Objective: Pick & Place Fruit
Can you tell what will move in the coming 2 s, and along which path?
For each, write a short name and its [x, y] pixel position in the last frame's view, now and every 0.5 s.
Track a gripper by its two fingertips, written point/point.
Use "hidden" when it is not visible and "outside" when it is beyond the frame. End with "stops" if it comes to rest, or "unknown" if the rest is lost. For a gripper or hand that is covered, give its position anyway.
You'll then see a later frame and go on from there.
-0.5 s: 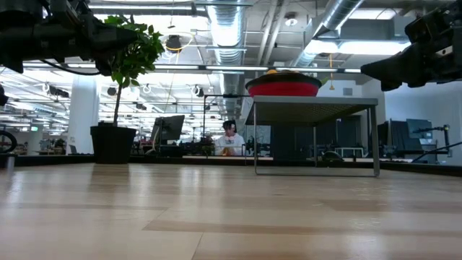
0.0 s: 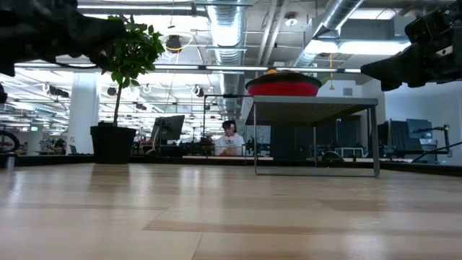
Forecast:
robot's left gripper: [128, 28]/[128, 28] [125, 31]/[125, 31] [121, 47]/[121, 47] [122, 60]/[122, 60] [122, 58]/[122, 57]

